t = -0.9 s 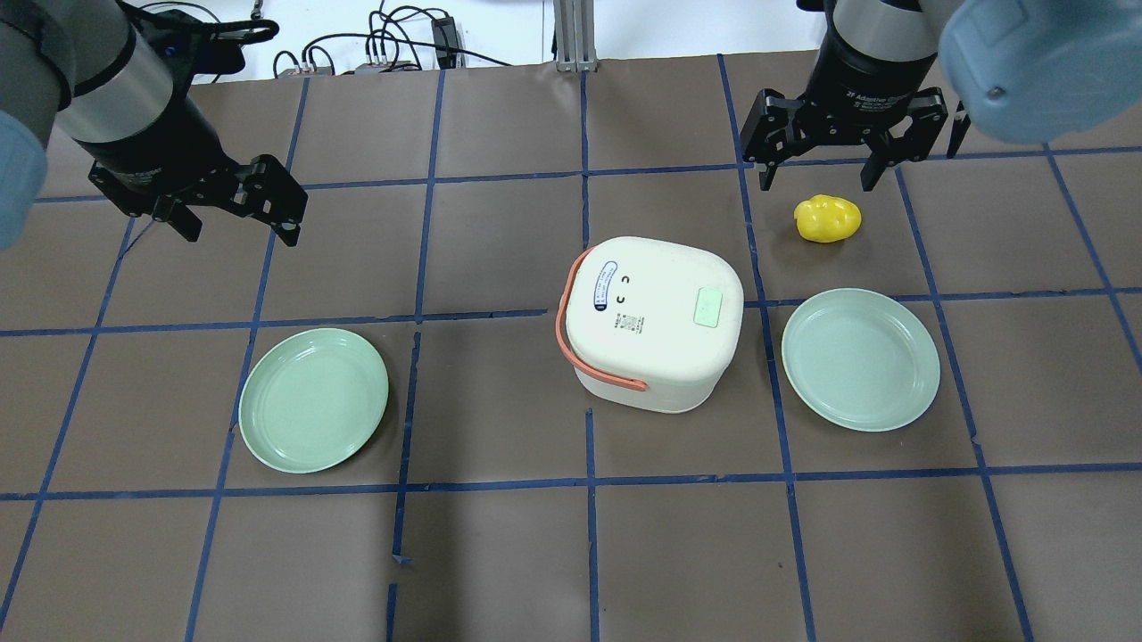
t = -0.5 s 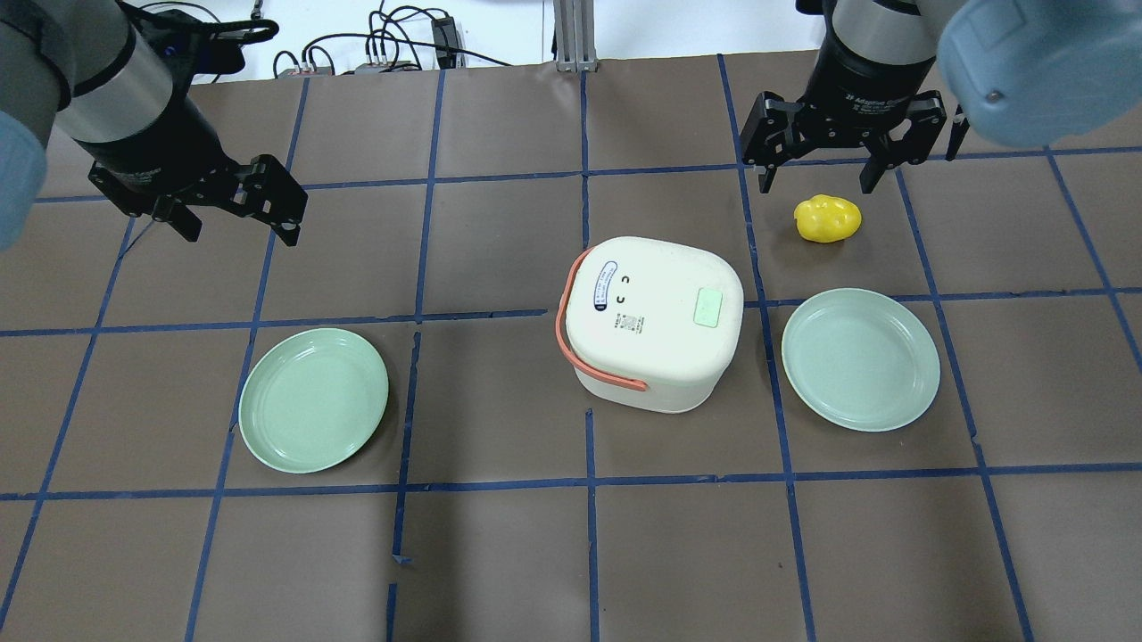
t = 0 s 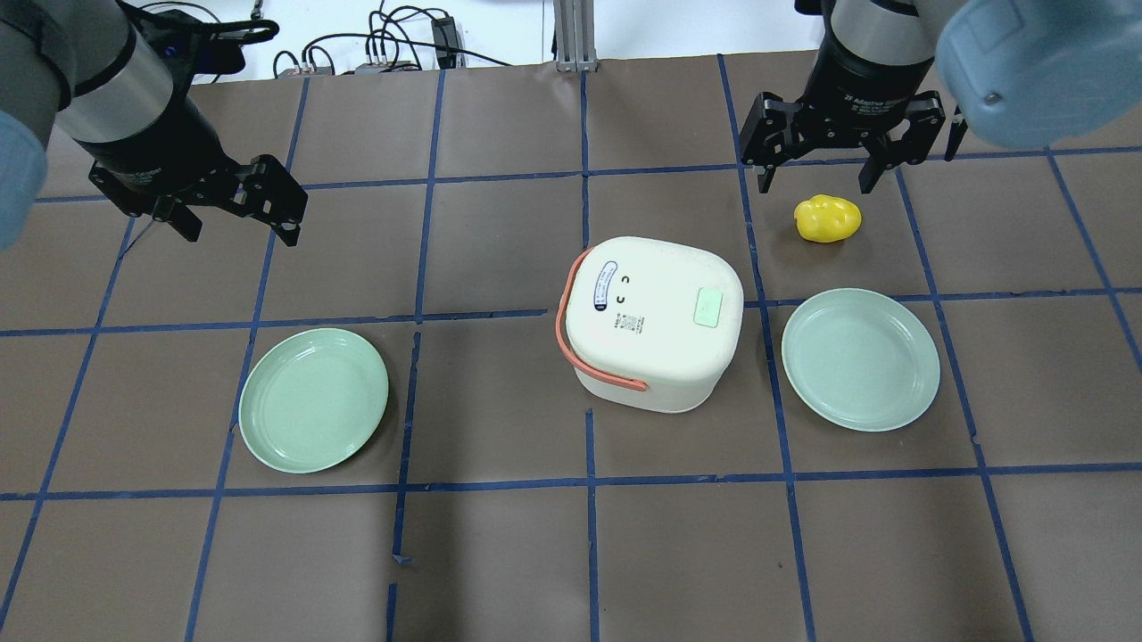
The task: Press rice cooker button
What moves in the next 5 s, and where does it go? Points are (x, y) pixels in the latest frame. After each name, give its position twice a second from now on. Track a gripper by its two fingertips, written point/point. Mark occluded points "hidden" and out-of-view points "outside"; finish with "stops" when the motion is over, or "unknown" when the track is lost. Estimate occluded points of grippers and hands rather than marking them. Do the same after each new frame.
robot's right gripper: (765, 185)/(859, 187) (765, 186)/(858, 188) (753, 188)/(846, 190) (710, 214)/(798, 225) (702, 258)/(742, 262) (713, 280)/(713, 280) (708, 291)/(708, 291) (703, 290)/(703, 290) (704, 297)/(704, 297) stops

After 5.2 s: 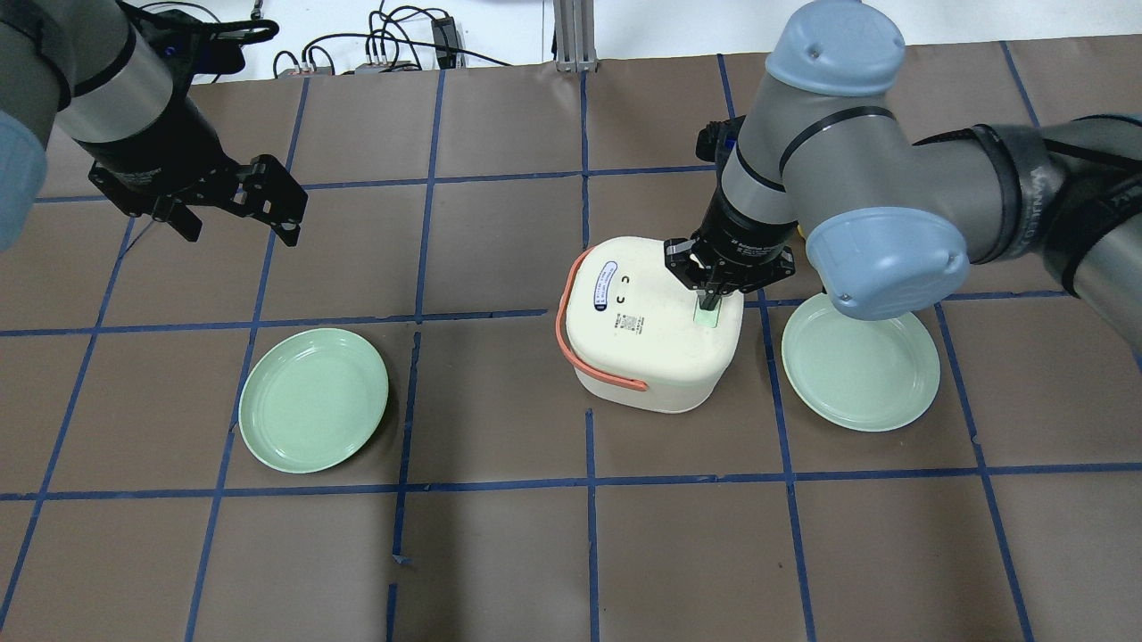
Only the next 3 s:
white rice cooker lid: (653, 309) (653, 309) (653, 307) (653, 290) (620, 271) (587, 251) (582, 248)
robot's right gripper: (704, 301)/(705, 301) (704, 302)/(705, 302) (706, 300)/(707, 300) (705, 241)/(732, 244) (729, 188)/(795, 194) (759, 180)/(827, 185) (757, 183)/(829, 187)

